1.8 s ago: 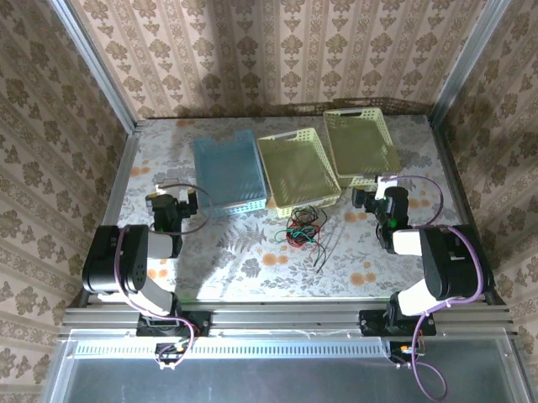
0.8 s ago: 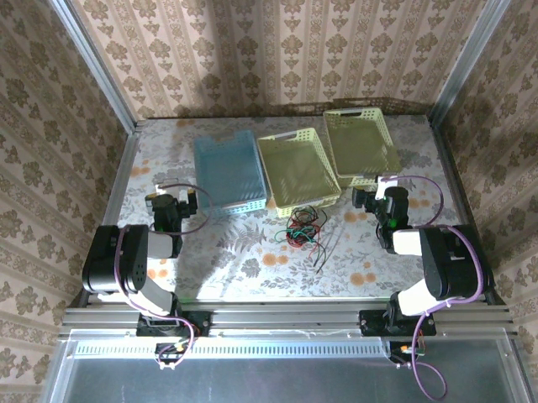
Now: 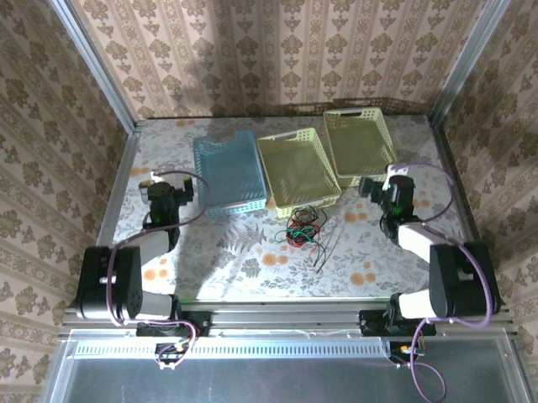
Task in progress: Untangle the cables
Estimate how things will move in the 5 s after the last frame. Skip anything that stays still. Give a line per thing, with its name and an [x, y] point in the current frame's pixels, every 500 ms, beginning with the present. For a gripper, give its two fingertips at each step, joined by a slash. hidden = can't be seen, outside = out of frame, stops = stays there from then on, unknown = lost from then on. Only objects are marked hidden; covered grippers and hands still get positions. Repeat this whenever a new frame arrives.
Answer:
blue plastic basket: [230, 173] [230, 173] [230, 173] [230, 173] [226, 164] [224, 151] [224, 146] stops
yellow-green plastic basket: [298, 171] [298, 171] [297, 171] [296, 170] [293, 164] [295, 160] [298, 160] [297, 159] [294, 153] [292, 148] [293, 148]
robot's left gripper: [152, 182]/[182, 179] [175, 183]/[201, 171] [191, 191]/[218, 180] [232, 207]/[259, 206] [225, 219]/[251, 215] [245, 182]/[271, 188] [275, 203]/[296, 217] [259, 192]/[284, 204] [252, 183]/[279, 193] [275, 206]/[295, 224] [279, 206]/[298, 224]
robot's right gripper: [368, 179]/[398, 183] [324, 185]/[353, 183] [311, 197]/[337, 191] [309, 214]/[333, 207] [296, 202]/[319, 197] [295, 196]/[318, 191] [308, 215]/[325, 211] [312, 207]/[330, 204] [291, 189]/[308, 187] [302, 207]/[320, 205] [315, 233]/[326, 231]

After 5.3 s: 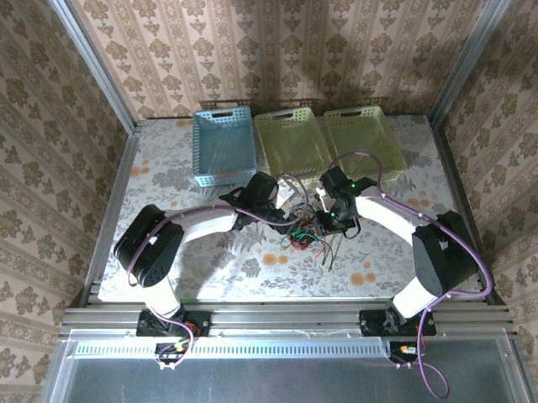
red-orange cable: [309, 233] [316, 224] [324, 216] [335, 205] [348, 193] [350, 181] [341, 183] [340, 186] [348, 190] [365, 194] [355, 190]
red-orange cable: [303, 233] [306, 230] [308, 228] [310, 225] [310, 221] [310, 220] [309, 224] [309, 224] [313, 219] [325, 205] [318, 206]
red-orange cable: [304, 238] [306, 235] [308, 232] [308, 229] [308, 226] [308, 225] [307, 228] [306, 228] [310, 223] [322, 207] [315, 209]
green cable: [304, 237] [306, 233] [308, 229] [309, 225] [312, 221] [314, 222] [315, 227] [316, 227] [319, 226] [332, 221] [332, 219]
black cable: [308, 229] [308, 226] [309, 223] [308, 221] [305, 220] [304, 221] [303, 224] [303, 224] [303, 220] [307, 209] [307, 213]
robot's left gripper: [278, 203]/[297, 221] [288, 208]/[305, 226] [288, 203]/[305, 219] [283, 201]/[302, 216] [271, 205]/[291, 219] [262, 210]/[283, 227] [285, 179]/[303, 203] [300, 203]/[311, 220] [292, 210]/[292, 210] [255, 197]/[255, 197] [286, 190]/[301, 206]
robot's right gripper: [320, 233]/[327, 232] [322, 229]/[323, 229] [337, 199]/[337, 199] [379, 169]/[380, 169] [416, 148]/[417, 148] [390, 145]/[390, 145] [370, 160]/[370, 160] [365, 163]/[366, 164] [398, 166]/[399, 166] [437, 179]/[438, 180] [395, 178]/[395, 178]

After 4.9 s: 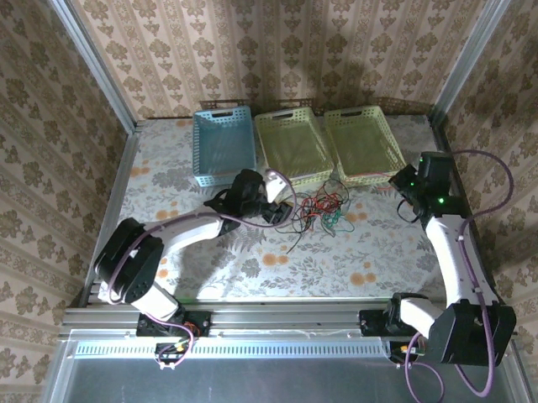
yellow-green plastic basket: [293, 148] [293, 148] [293, 148] [293, 148] [293, 148] [293, 148] [293, 148] [292, 147] [296, 147] [304, 147] [311, 147]
yellow-green plastic basket: [364, 145] [364, 145] [364, 145] [364, 145] [364, 145] [364, 145] [364, 145] [364, 145] [368, 143] [375, 141] [382, 138]
red-orange cable: [355, 190] [355, 190] [355, 190] [355, 190] [355, 188] [332, 194] [274, 213] [276, 210] [290, 203] [314, 191] [338, 180]
red-orange cable: [319, 207] [311, 205] [303, 204] [294, 202] [288, 200] [275, 196] [257, 195] [258, 197] [263, 197] [271, 197] [278, 197]
red-orange cable: [316, 209] [309, 208] [301, 207] [293, 206] [292, 203] [278, 201] [262, 206] [263, 208] [265, 211] [268, 214] [271, 218]
green cable: [334, 219] [327, 217] [320, 215] [314, 212] [323, 206] [301, 198] [269, 199] [268, 207] [271, 207] [275, 207] [279, 207]
black cable: [308, 213] [301, 214] [295, 214] [288, 214] [294, 217] [283, 217] [263, 219] stops
robot's left gripper: [277, 192]/[292, 206] [310, 191]/[322, 208] [293, 212]/[294, 213] [264, 200]/[265, 201] [239, 206]/[240, 207] [194, 192]/[196, 191] [254, 193]/[255, 193] [246, 196]/[259, 200] [249, 195]/[262, 199] [262, 202]/[274, 207] [260, 203]/[272, 208]
robot's right gripper: [402, 177]/[402, 178] [384, 179]/[385, 179] [419, 175]/[420, 175] [430, 182]/[431, 183] [441, 177]/[441, 177] [444, 183]/[445, 184] [365, 187]/[367, 189] [275, 193]/[286, 193] [280, 203]/[280, 203] [319, 187]/[320, 187] [364, 167]/[365, 168]

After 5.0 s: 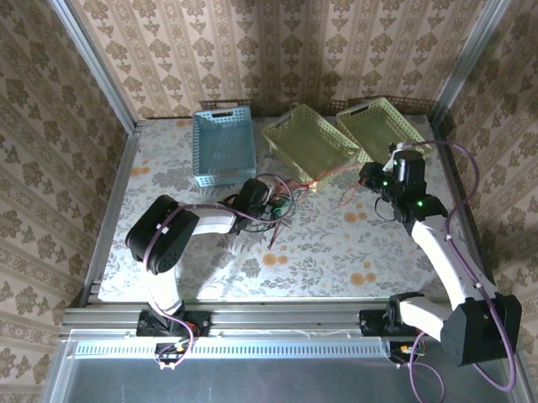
yellow-green plastic basket: [311, 147] [311, 147] [311, 147] [311, 147] [307, 147] [304, 147] [303, 147] [303, 147] [301, 147] [299, 152] [296, 152]
yellow-green plastic basket: [382, 138] [382, 138] [382, 138] [382, 138] [384, 153] [381, 173] [377, 180] [377, 180] [377, 180] [373, 178] [366, 169]
red-orange cable: [338, 180] [389, 163] [384, 143] [379, 149] [370, 163] [362, 175] [363, 183] [369, 188] [370, 188] [371, 183] [367, 175]
red-orange cable: [278, 197] [272, 195] [267, 197] [267, 198] [264, 199] [262, 199] [261, 199] [259, 200] [259, 200] [252, 203] [250, 204]
red-orange cable: [271, 218] [269, 220] [269, 228] [270, 228] [269, 229] [268, 230] [268, 230] [268, 230] [268, 230] [273, 229] [274, 228]
green cable: [279, 207] [274, 207] [274, 216] [276, 215] [276, 213] [276, 212] [275, 211] [273, 209] [273, 209] [269, 210] [268, 211]
black cable: [265, 217] [261, 219] [262, 226] stops
robot's left gripper: [260, 203]/[272, 208] [255, 204]/[267, 208] [255, 210]/[268, 216] [258, 207]/[271, 213] [261, 190]/[275, 196] [259, 188]/[274, 195] [259, 188]/[274, 195] [271, 145]/[293, 148] [270, 162]/[288, 164] [270, 156]/[273, 157] [259, 146]/[277, 154]
robot's right gripper: [364, 168]/[364, 168] [407, 150]/[408, 150] [409, 110]/[410, 110] [402, 125]/[402, 125] [367, 166]/[368, 167] [341, 182]/[341, 182] [356, 166]/[366, 172] [364, 176]/[376, 182] [371, 181]/[384, 188] [387, 197]/[399, 206] [383, 183]/[394, 191]

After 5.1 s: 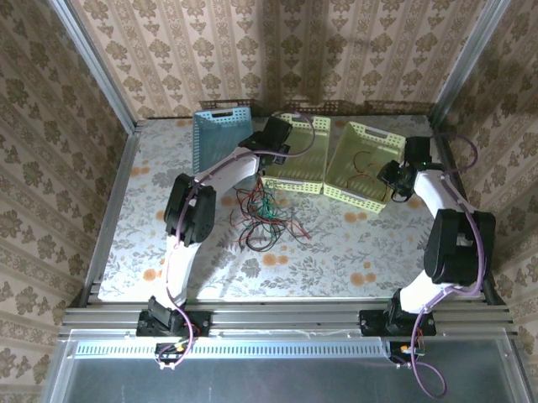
red-orange cable: [250, 204] [250, 204] [249, 206] [248, 207] [248, 208] [253, 202] [276, 172] [308, 158] [362, 149] [403, 144] [395, 148]
red-orange cable: [274, 228] [274, 228] [274, 228] [274, 228] [274, 228] [275, 228] [283, 227] [294, 227] stops
green cable: [268, 211] [268, 211] [268, 212] [269, 214] [270, 215] [272, 215] [280, 213] [288, 214] [291, 215] stops
black cable: [266, 228] [266, 228] [266, 228] [266, 228] [266, 229] [267, 228] [272, 224] [279, 223] stops
robot's left gripper: [260, 142]/[279, 150] [240, 166]/[262, 171] [203, 197]/[225, 194] [184, 211]/[207, 204] [181, 212]/[205, 204] [192, 205]/[215, 198] [233, 200]/[256, 204] [253, 194]/[272, 200] [250, 202]/[269, 208] [247, 204]/[266, 210] [247, 205]/[266, 211]
robot's right gripper: [382, 178]/[394, 186] [366, 172]/[381, 176] [274, 210]/[286, 202] [244, 232]/[253, 218] [241, 223]/[247, 212] [248, 213]/[248, 212] [285, 157]/[286, 156] [317, 136]/[317, 135] [377, 113]/[378, 113] [415, 93]/[416, 93] [424, 54]/[425, 54]

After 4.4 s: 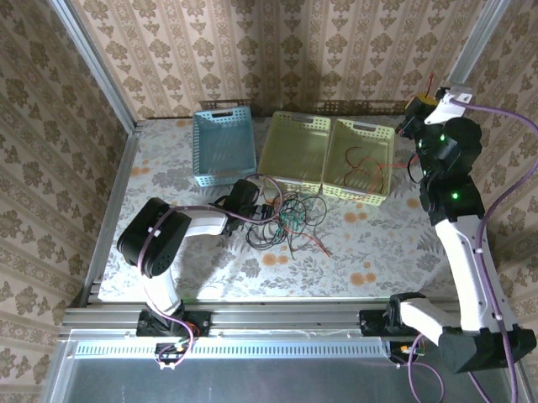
red-orange cable: [405, 143] [396, 147] [388, 151] [375, 166] [367, 175] stops
red-orange cable: [296, 228] [296, 228] [296, 228] [296, 228] [296, 228] [296, 228] [297, 224] [299, 220] [300, 207] [303, 179] [304, 170]
robot's left gripper: [248, 204]/[266, 210] [247, 205]/[266, 211] [247, 205]/[266, 212] [248, 204]/[268, 211] [250, 203]/[270, 210] [252, 195]/[273, 203] [235, 189]/[257, 190] [243, 193]/[264, 196] [252, 195]/[272, 201] [257, 197]/[277, 203] [274, 194]/[291, 204]
robot's right gripper: [417, 96]/[418, 96] [416, 68]/[417, 68] [409, 67]/[410, 67] [365, 160]/[366, 160] [338, 171]/[338, 171] [322, 167]/[334, 169] [283, 233]/[291, 228] [286, 232]/[287, 231] [296, 191]/[297, 191] [306, 164]/[307, 164] [310, 156]/[311, 156]

